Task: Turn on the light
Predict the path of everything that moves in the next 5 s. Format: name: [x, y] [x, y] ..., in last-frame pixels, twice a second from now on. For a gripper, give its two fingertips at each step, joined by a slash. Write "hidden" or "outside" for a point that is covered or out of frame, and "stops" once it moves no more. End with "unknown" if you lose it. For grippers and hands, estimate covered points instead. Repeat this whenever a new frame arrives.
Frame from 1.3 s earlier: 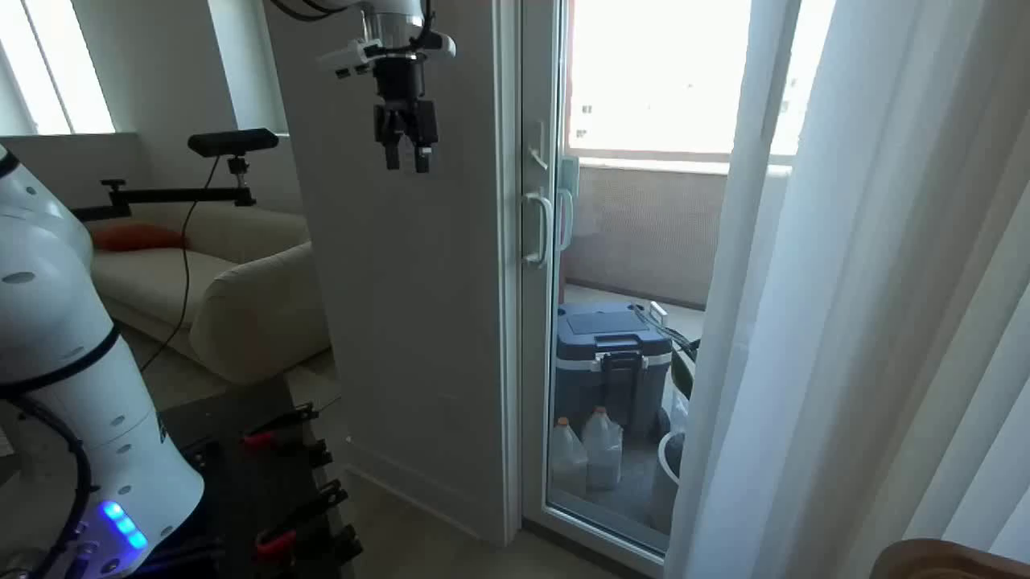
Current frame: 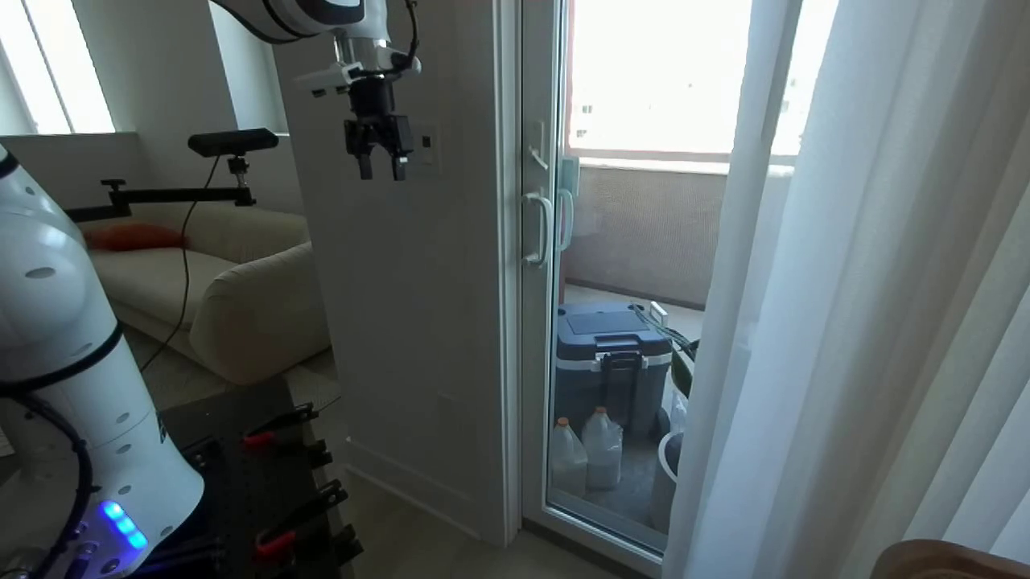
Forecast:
robot gripper: [367, 179]/[399, 180] [392, 178]/[407, 179] [419, 171]/[426, 170] [427, 169]/[431, 167] [427, 169]/[431, 167] [427, 168]/[431, 167] [425, 163]/[430, 162] [425, 162]/[430, 161] [426, 164]/[431, 162] [425, 168]/[429, 166] [423, 172]/[427, 170]

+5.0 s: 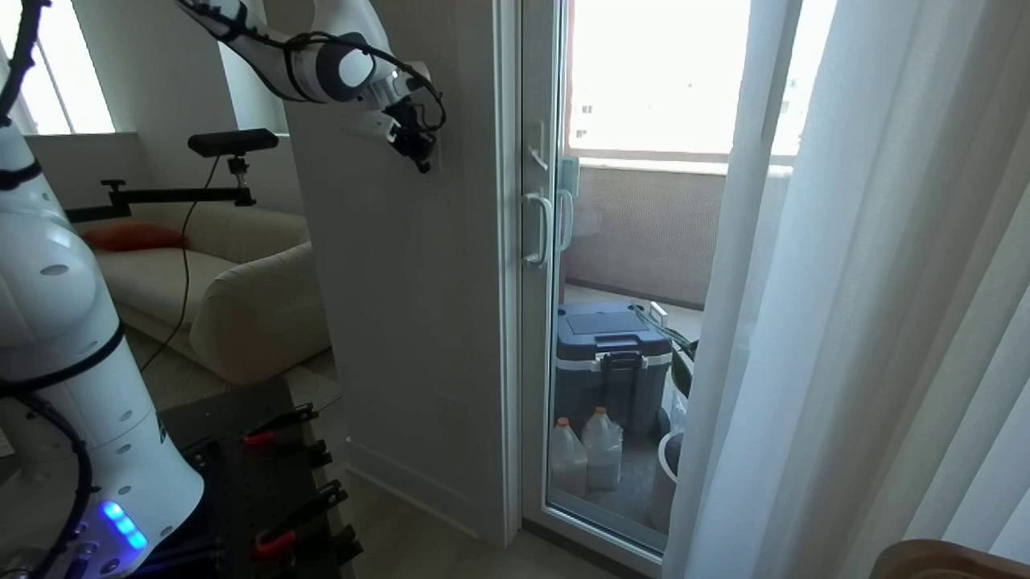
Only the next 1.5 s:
robot gripper: [423, 172]/[427, 170] [425, 162]/[431, 160] [427, 151]/[436, 149] [428, 142]/[441, 138]

